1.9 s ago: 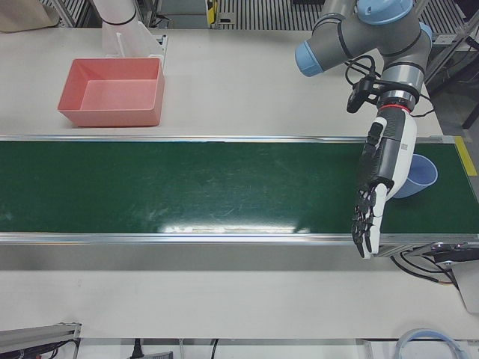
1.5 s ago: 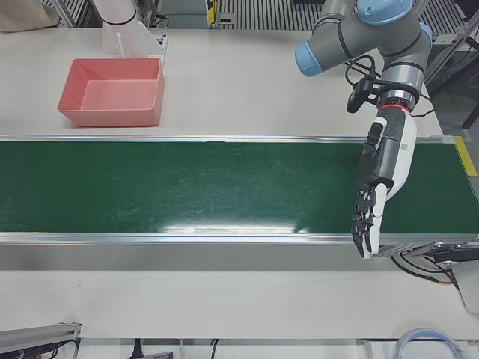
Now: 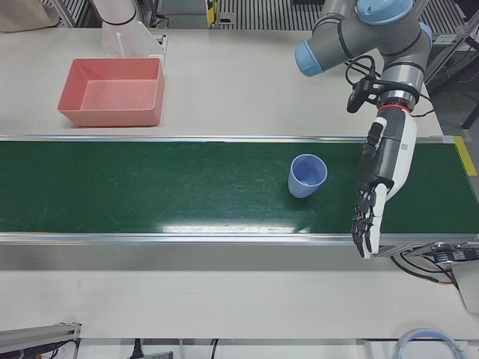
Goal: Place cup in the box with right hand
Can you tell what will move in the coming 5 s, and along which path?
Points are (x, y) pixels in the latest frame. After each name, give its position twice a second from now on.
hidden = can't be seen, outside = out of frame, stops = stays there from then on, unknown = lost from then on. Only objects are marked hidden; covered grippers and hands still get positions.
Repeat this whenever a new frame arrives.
blue plastic cup: (307, 175) (277, 175) (248, 174) (219, 174) (191, 174) (165, 174) (139, 174) (112, 174) (81, 174) (52, 174) (25, 174)

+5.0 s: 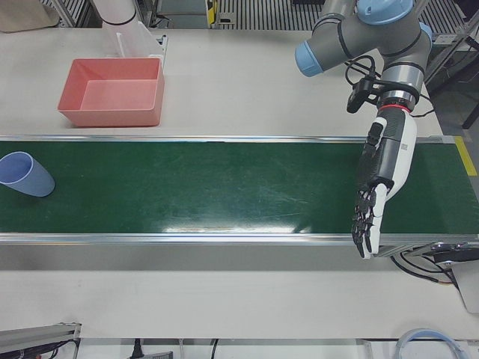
blue plastic cup: (25, 174) (9, 174) (0, 174) hidden hidden hidden hidden hidden hidden hidden hidden

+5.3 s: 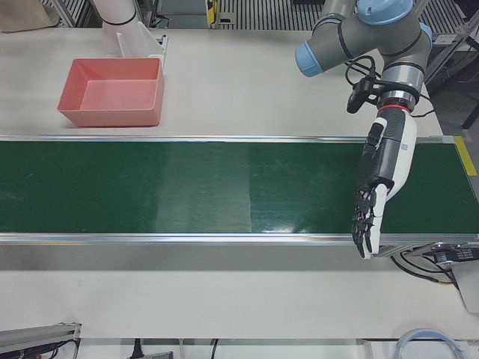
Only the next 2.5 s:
blue plastic cup: hidden hidden hidden (92, 61) (116, 79) (141, 96)

